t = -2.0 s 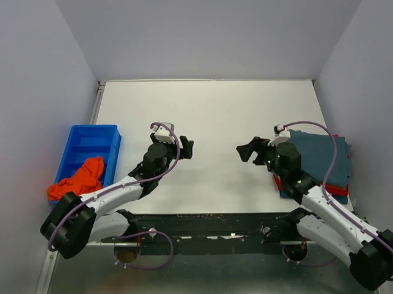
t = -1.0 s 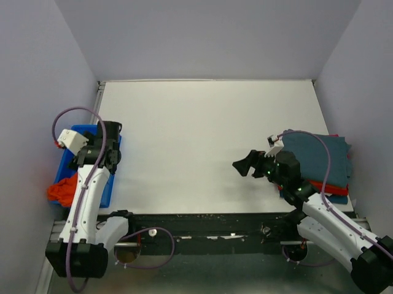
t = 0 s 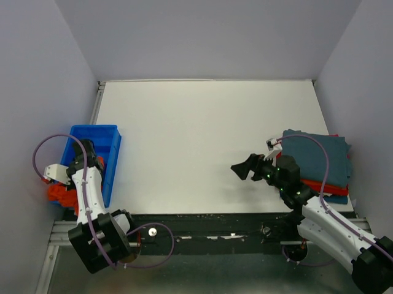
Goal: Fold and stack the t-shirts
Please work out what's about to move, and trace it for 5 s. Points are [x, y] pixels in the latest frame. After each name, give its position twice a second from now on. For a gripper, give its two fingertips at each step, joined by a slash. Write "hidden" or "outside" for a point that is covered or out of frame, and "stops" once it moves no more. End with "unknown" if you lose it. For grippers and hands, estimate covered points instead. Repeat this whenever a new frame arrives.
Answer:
orange t-shirt: [77, 184] [86, 165] [150, 97] [199, 109] [211, 133] [206, 136] [205, 137] [199, 137] [195, 137] stops
robot's left gripper: [83, 188]/[83, 188] [96, 136]/[96, 136] [154, 25]/[154, 25] [173, 77]/[173, 77] [181, 166]/[181, 166] [161, 162]/[161, 162] [157, 166]/[157, 166] [146, 153]/[146, 153] [140, 127]/[152, 117] [135, 147]/[146, 137] [145, 179]/[154, 170]
robot's right gripper: [232, 166]/[245, 164] [232, 165]/[245, 164] [232, 164]/[246, 163] [234, 163]/[248, 161] [229, 149]/[240, 149] [203, 146]/[213, 146] [206, 150]/[206, 150] [200, 163]/[200, 163] [181, 188]/[191, 176] [211, 152]/[219, 151] [218, 160]/[228, 159]

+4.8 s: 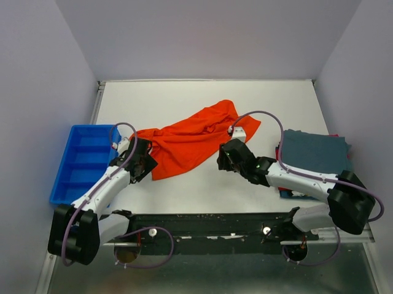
robot's left gripper: [144, 174]/[154, 165] [149, 179]/[155, 174] [155, 173]/[155, 173] [148, 173]/[149, 172] [149, 184]/[156, 176] [153, 178]/[157, 173] [156, 173]/[156, 173] [137, 168]/[137, 168] stops
robot's right gripper: [218, 160]/[227, 159] [217, 159]/[226, 158] [219, 157]/[228, 156] [228, 150]/[238, 151] [227, 151]/[236, 153] [228, 151]/[237, 153] [232, 149]/[241, 150] [244, 129]/[252, 133] [254, 136]/[260, 140] [256, 139]/[262, 143] [256, 136]/[260, 139]

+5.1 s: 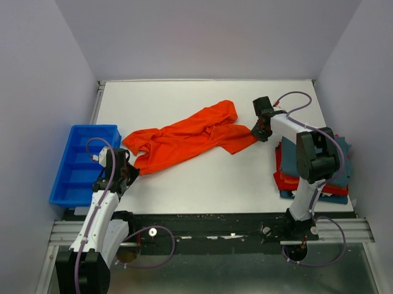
orange t-shirt: [189, 137] [189, 137] [193, 136] [196, 136] [196, 137] [190, 135] [208, 91] [241, 99] [197, 100] [215, 73] [211, 112]
robot's left gripper: [138, 171]/[138, 171] [138, 171]/[138, 171] [135, 160]/[135, 160] [129, 151]/[129, 151] [129, 152]/[129, 152] [134, 143]/[134, 143] [123, 68]/[123, 68] [110, 63]/[110, 63] [129, 35]/[129, 35] [133, 48]/[133, 48] [133, 112]/[133, 112]
robot's right gripper: [256, 136]/[260, 139] [258, 138]/[258, 138] [256, 146]/[256, 146] [243, 169]/[252, 173] [245, 170]/[245, 171] [246, 129]/[246, 129] [294, 49]/[294, 49] [332, 51]/[332, 51] [276, 41]/[276, 41] [291, 50]/[291, 50] [280, 123]/[280, 123]

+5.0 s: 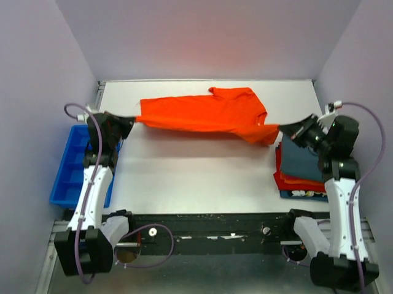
orange t-shirt: [210, 115] [206, 136] [207, 130] [207, 129] [207, 128] stops
robot's left gripper: [133, 117]/[133, 117] [139, 156]/[139, 156] [138, 144]/[138, 144] [139, 137]/[139, 137] [140, 136]/[140, 136] [140, 135]/[140, 135] [140, 136]/[140, 136] [139, 137]/[139, 137] [139, 137]/[139, 137] [138, 132]/[138, 132] [138, 133]/[139, 131]
robot's right gripper: [280, 127]/[280, 127] [272, 158]/[272, 158] [271, 130]/[271, 130] [265, 114]/[265, 114] [264, 112]/[264, 112] [256, 107]/[256, 107] [248, 106]/[248, 106] [247, 102]/[247, 102] [244, 100]/[244, 100] [247, 101]/[247, 101] [250, 103]/[250, 103]

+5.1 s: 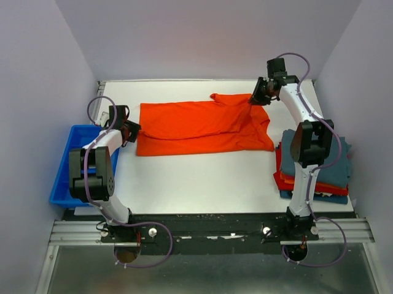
orange t-shirt: [205, 126] [205, 126] [205, 126] [205, 126] [205, 126] [199, 127] [196, 128] stops
robot's left gripper: [137, 135]/[139, 128] [140, 134]/[146, 124] [142, 158]/[146, 149] [140, 158]/[142, 150] [140, 148]/[140, 148] [132, 150]/[132, 150] [129, 150]/[129, 150] stops
robot's right gripper: [248, 102]/[252, 104] [254, 113]/[258, 116] [262, 134]/[264, 137] [262, 133]/[264, 136] [262, 134]/[266, 138] [261, 145]/[264, 148] [260, 151]/[263, 154] [267, 146]/[268, 147] [259, 149]/[264, 154] [256, 151]/[261, 155] [261, 151]/[261, 151]

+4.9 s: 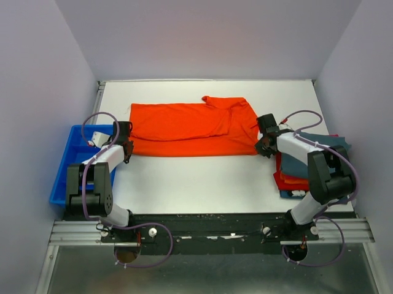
orange t-shirt: [195, 128] [194, 119] [195, 140] [196, 148] [196, 125] [198, 91] [190, 96] [214, 69] [203, 127] [202, 136] [202, 139]
robot's left gripper: [127, 150]/[127, 150] [123, 127]/[123, 127] [123, 158]/[123, 158] [124, 172]/[124, 172] [112, 118]/[112, 118] [83, 68]/[83, 68] [108, 60]/[108, 60] [124, 73]/[124, 73] [132, 134]/[132, 134] [132, 164]/[132, 164] [121, 168]/[130, 153]
robot's right gripper: [261, 152]/[261, 152] [261, 116]/[261, 116] [266, 154]/[266, 154] [265, 166]/[265, 166] [266, 106]/[266, 106] [305, 59]/[305, 59] [276, 51]/[276, 51] [283, 63]/[283, 63] [268, 135]/[268, 135] [269, 158]/[269, 158] [268, 155]/[273, 159]

